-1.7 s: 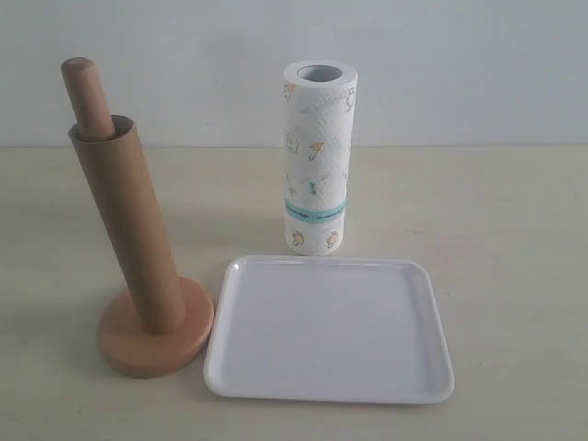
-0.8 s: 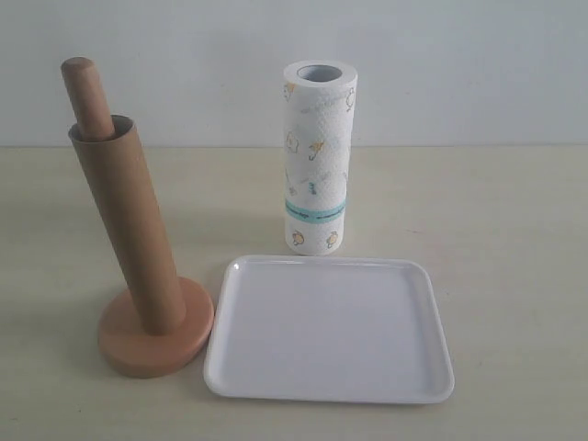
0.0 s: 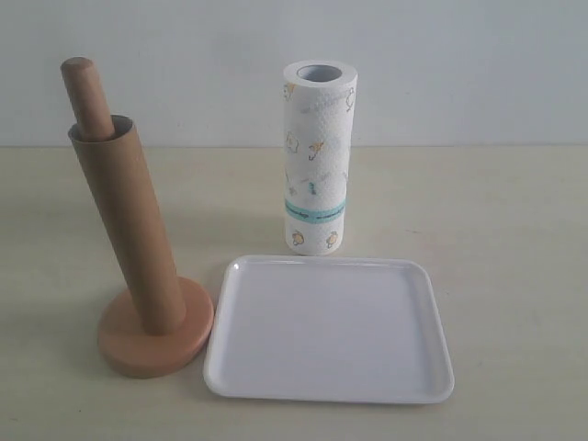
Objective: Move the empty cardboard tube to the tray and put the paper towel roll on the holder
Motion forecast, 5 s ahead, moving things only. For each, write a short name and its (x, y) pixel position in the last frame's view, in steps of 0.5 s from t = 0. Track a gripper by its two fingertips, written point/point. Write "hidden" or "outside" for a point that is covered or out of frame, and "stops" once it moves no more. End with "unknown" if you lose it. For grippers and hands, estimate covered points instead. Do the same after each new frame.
brown cardboard tube: (130, 227) (130, 227) (130, 227) (130, 227) (130, 227) (130, 227) (130, 227) (131, 227) (132, 227) (92, 128) hidden
robot's left gripper: outside outside outside (32, 206)/(36, 208) (22, 198)/(75, 220) (24, 188)/(82, 216) (52, 190)/(103, 212) (129, 189)/(169, 210) (140, 195)/(167, 211) (95, 103)/(125, 112) outside

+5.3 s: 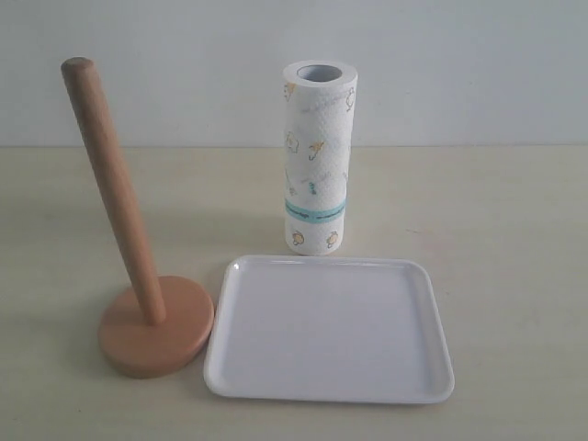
brown cardboard tube: hidden (114, 32) (324, 142) (296, 168) (298, 256) (318, 298) (317, 295) (318, 333) (319, 343) (320, 353) (320, 355)
robot's left gripper: outside outside (325, 105)/(371, 136) (341, 110)/(374, 166) (331, 227)/(343, 280) (346, 280)/(356, 327) (343, 279)/(354, 323) (345, 313)/(360, 361) (367, 256)/(388, 305) (372, 224)/(374, 228) outside

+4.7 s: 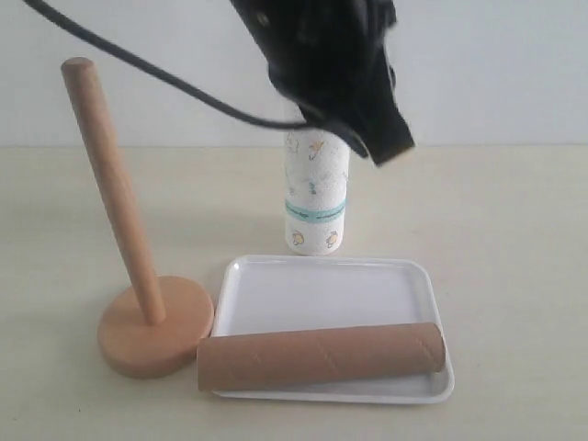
robot's left gripper: (368, 146)/(371, 149) outside outside outside outside outside outside outside stops

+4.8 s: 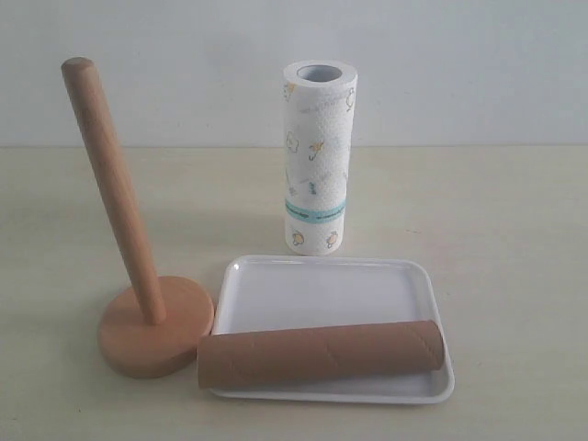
white printed paper towel roll: (318, 158) (318, 158) (318, 158) (318, 158) (318, 158) (318, 158) (318, 158) (318, 158) (318, 158) (304, 155) (319, 158)
robot's right gripper: outside outside outside (486, 183)/(486, 183) (457, 204)/(457, 203) (452, 198)/(452, 198) (418, 199)/(426, 193) (389, 232)/(444, 206) (371, 215)/(429, 188) (298, 200)/(345, 164) (289, 175)/(344, 145)

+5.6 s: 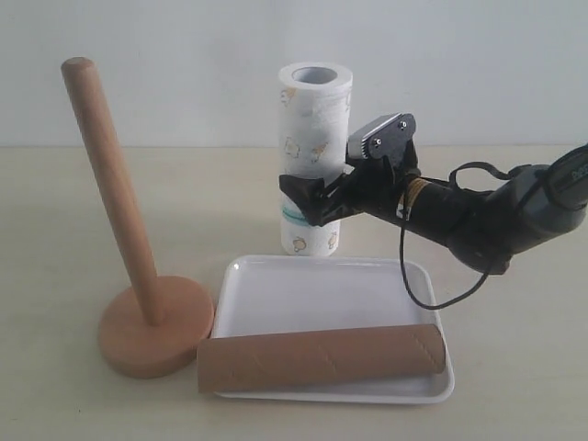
white printed paper towel roll: (313, 159) (306, 160) (302, 161) (317, 157) (315, 87) (178, 45) (41, 2) (44, 10) (46, 18) (55, 46) (72, 105)
robot's right gripper: (282, 182)/(334, 151) (274, 174)/(324, 148) (275, 172)/(314, 150) (288, 159)/(329, 145) (281, 90)/(327, 72) outside outside outside outside outside/(130, 3) (54, 90)/(142, 76)

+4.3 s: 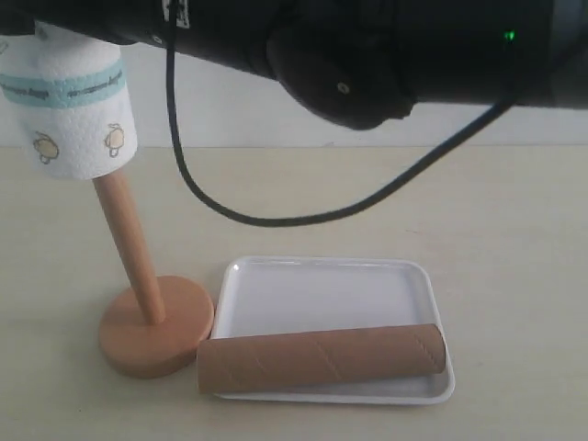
white printed paper towel roll: (48, 23) (65, 81) (82, 140) (93, 181) (97, 197) (102, 212) (113, 222) (116, 222) (119, 222) (121, 223) (121, 226)
wooden paper towel holder: (132, 235) (130, 234) (127, 234) (123, 234) (115, 236) (111, 238) (120, 236) (122, 238) stops
robot's right gripper: outside (45, 43)/(142, 34) (55, 153)/(134, 131) (45, 217)/(119, 183) (48, 216)/(121, 181) (69, 235)/(140, 204) (77, 238)/(149, 206) (87, 239)/(159, 207) (87, 238)/(159, 206) (67, 228)/(160, 193) (104, 245)/(203, 203)

